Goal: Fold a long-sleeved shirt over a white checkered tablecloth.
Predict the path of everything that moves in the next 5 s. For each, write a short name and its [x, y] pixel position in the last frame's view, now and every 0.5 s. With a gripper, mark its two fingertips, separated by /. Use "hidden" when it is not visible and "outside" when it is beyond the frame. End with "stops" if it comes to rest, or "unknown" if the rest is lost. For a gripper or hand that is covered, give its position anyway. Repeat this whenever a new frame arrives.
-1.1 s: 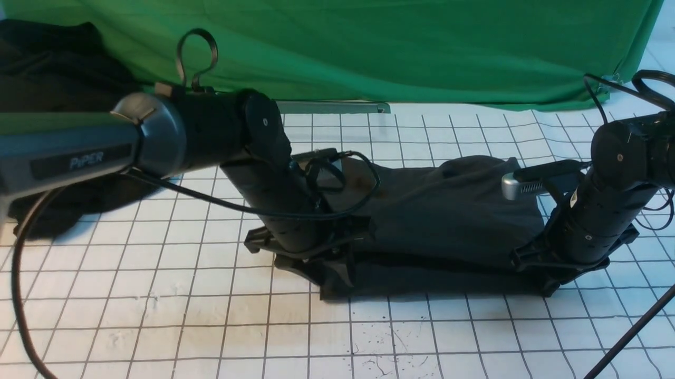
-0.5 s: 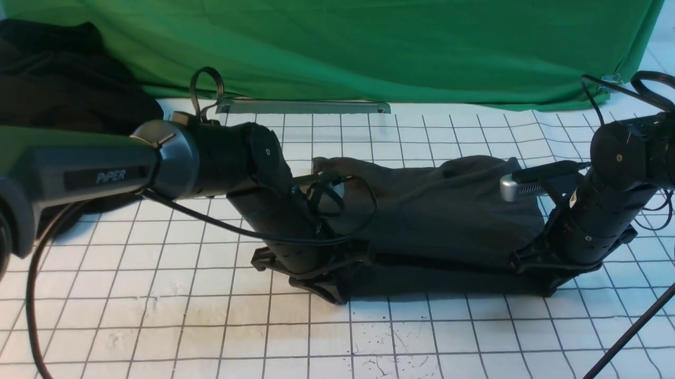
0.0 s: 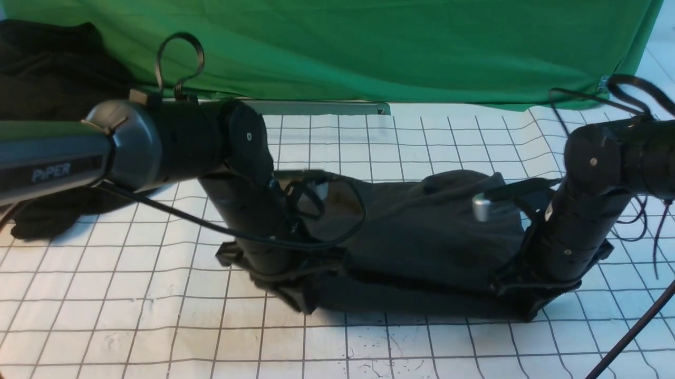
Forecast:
dark gray long-sleeved shirt: [400, 244] [392, 256] stops
robot's left gripper: [307, 306]/[309, 306] [290, 325]/[293, 325] [275, 264]/[307, 270] [257, 208]/[274, 211] [272, 223]/[272, 223] [276, 222]/[277, 222] [271, 227]/[272, 227] [277, 224]/[278, 224] [286, 220]/[286, 220] [275, 223]/[276, 223] [113, 294]/[114, 294]
robot's right gripper: [523, 308]/[526, 307] [511, 328]/[523, 324] [537, 315]/[568, 301] outside outside outside outside outside outside outside outside

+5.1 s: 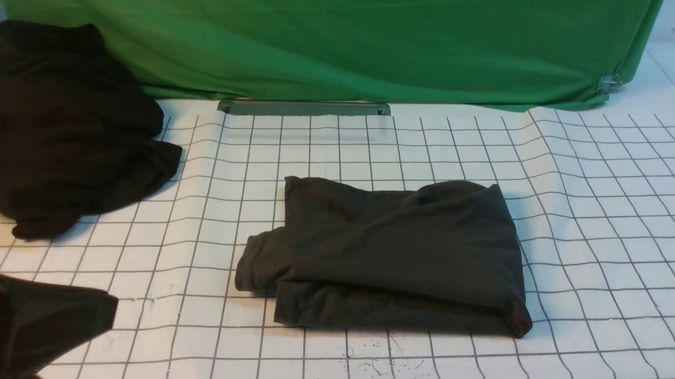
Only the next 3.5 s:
robot's left gripper: [102, 306]/[103, 307] [24, 182]/[25, 182] [97, 267]/[98, 268] outside/[0, 311] [14, 345]/[15, 345] stops

